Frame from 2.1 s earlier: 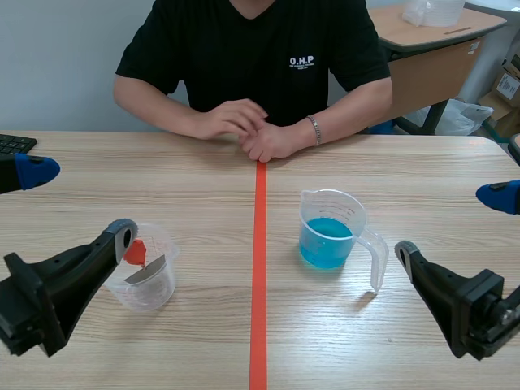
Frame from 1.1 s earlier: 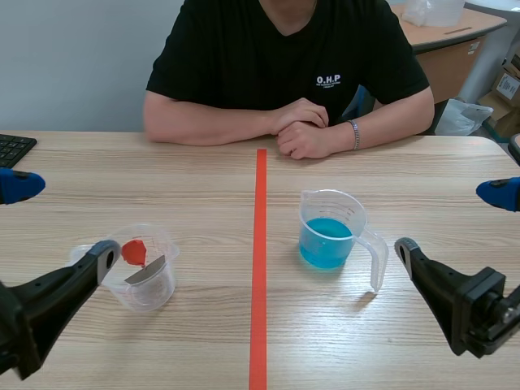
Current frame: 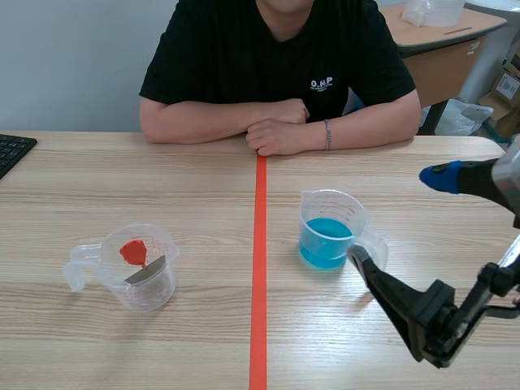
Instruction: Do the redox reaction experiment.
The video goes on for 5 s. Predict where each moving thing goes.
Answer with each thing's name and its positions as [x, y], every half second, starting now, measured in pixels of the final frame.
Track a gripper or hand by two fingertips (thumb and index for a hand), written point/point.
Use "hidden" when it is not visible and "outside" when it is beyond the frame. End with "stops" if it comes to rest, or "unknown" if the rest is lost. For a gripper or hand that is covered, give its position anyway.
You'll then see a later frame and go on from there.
metal plate with red clip: [146, 271] [146, 271] [146, 271] [146, 271] [146, 271] [143, 254] [138, 227] [157, 161] [259, 129] [328, 119] [364, 126]
robot's right gripper: [358, 245]/[426, 177] [232, 259]/[287, 161] [156, 298]/[200, 198] [100, 293]/[138, 200] [121, 265]/[135, 229] [129, 250]/[130, 247] [116, 196]/[117, 193] [126, 98]/[127, 95] [261, 60]/[262, 57] [354, 34]/[355, 32] [392, 51]/[393, 50]

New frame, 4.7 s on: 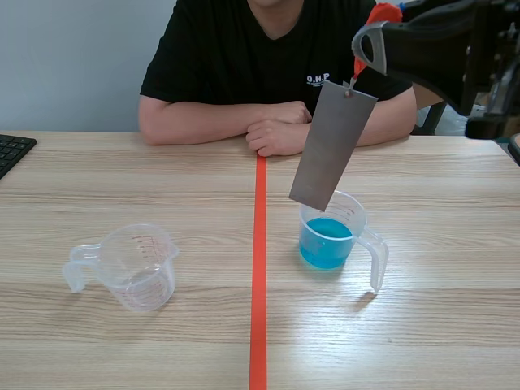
metal plate with red clip: [340, 127] [379, 126] [371, 107] [368, 115] [364, 122] [364, 123] [364, 123] [365, 122] [362, 125] stops
robot's left gripper: outside outside outside outside [67, 223]/[67, 223] [191, 196]/[191, 196] [242, 213]/[242, 213] [291, 203]/[291, 203] [301, 189]/[301, 189] [297, 184]/[297, 184] [297, 185]/[297, 185]
robot's right gripper: [364, 39]/[365, 37] [411, 42]/[412, 41] [396, 29]/[397, 28] [383, 43]/[385, 42] [385, 42]/[386, 41] [385, 43]/[387, 42] [385, 43]/[386, 42] [386, 43]/[387, 41] [386, 42]/[387, 41] [378, 50]/[379, 49] [378, 50]/[379, 49]

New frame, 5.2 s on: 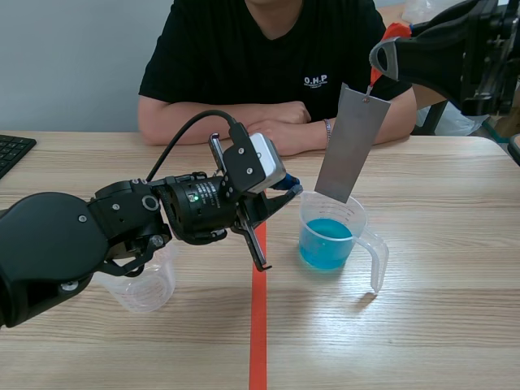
metal plate with red clip: [359, 128] [360, 128] [360, 129] [360, 131] [359, 139] [346, 167] [339, 191] [333, 205] [333, 205] [333, 205] [344, 194]
robot's left gripper: [297, 185]/[297, 185] [281, 179]/[281, 179] [140, 165]/[140, 165] outside outside outside stops
robot's right gripper: [378, 50]/[379, 49] [378, 50]/[379, 49] [378, 53]/[380, 52] [379, 53]/[380, 52] [376, 66]/[377, 65] [362, 99]/[363, 98] [341, 150]/[342, 149] [336, 159]/[337, 158] [336, 159]/[337, 158] [336, 159]/[337, 158] [350, 144]/[351, 143]

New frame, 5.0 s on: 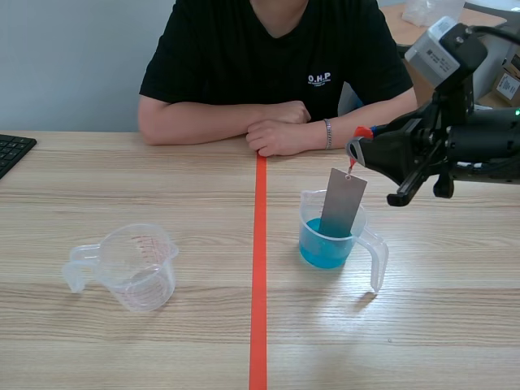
metal plate with red clip: [344, 194] [347, 159] [362, 140] [367, 132] [370, 128] stops
hand on the left: [302, 112]/[309, 119] [302, 112]/[309, 119] [302, 112]/[309, 119] [302, 112]/[309, 119] [302, 112]/[309, 119] [302, 112]/[309, 119] [304, 110]/[311, 116] [306, 107]/[314, 112] [306, 108]/[314, 112] [303, 97]/[316, 98] [300, 86]/[318, 83]
robot's left gripper: outside outside outside outside outside [91, 210]/[91, 210] [214, 190]/[214, 190] [258, 183]/[258, 183] [297, 196]/[297, 196] [308, 196]/[308, 196] [310, 187]/[310, 187]
robot's right gripper: [350, 144]/[351, 143] [358, 95]/[360, 94] [390, 51]/[391, 50] stops

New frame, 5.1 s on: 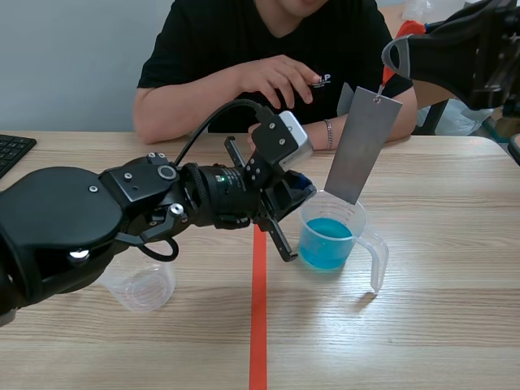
metal plate with red clip: [370, 128] [370, 128] [370, 128] [369, 128] [368, 128] [370, 134] [362, 156] [351, 178] [340, 196] [336, 202] [336, 202]
hand on the left: [299, 84]/[318, 80] [301, 89]/[317, 91] [320, 117]/[341, 122] stops
robot's left gripper: [310, 187]/[310, 187] [312, 185]/[312, 185] [315, 180]/[315, 180] [313, 181]/[313, 181] [205, 205]/[205, 205] [59, 231]/[59, 231] outside outside outside stops
robot's right gripper: [391, 48]/[392, 47] [391, 48]/[392, 47] [391, 48]/[392, 47] [391, 48]/[392, 47] [391, 48]/[392, 47] [393, 56]/[395, 55] [381, 90]/[382, 89] [356, 136]/[357, 135] [341, 158]/[342, 157] stops

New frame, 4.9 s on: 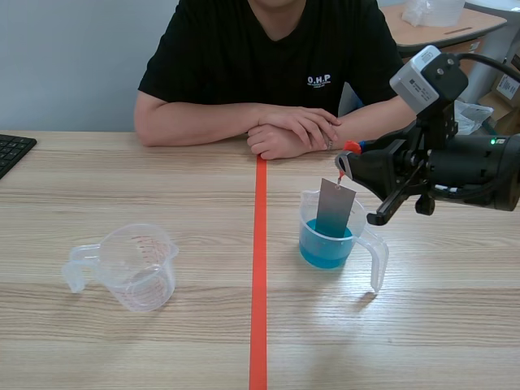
metal plate with red clip: [336, 202] [336, 202] [338, 201] [341, 199] [347, 172] [354, 146] [360, 135] [364, 126] stops
robot's left gripper: outside outside outside outside outside outside outside [22, 203]/[22, 203] [111, 167]/[111, 167] [194, 169]/[194, 169] [247, 179]/[247, 179]
robot's right gripper: [341, 158]/[342, 157] [341, 158]/[342, 157] [341, 158]/[342, 157] [342, 159]/[344, 158] [363, 119]/[364, 118] [381, 65]/[382, 64] [385, 47]/[387, 46] stops

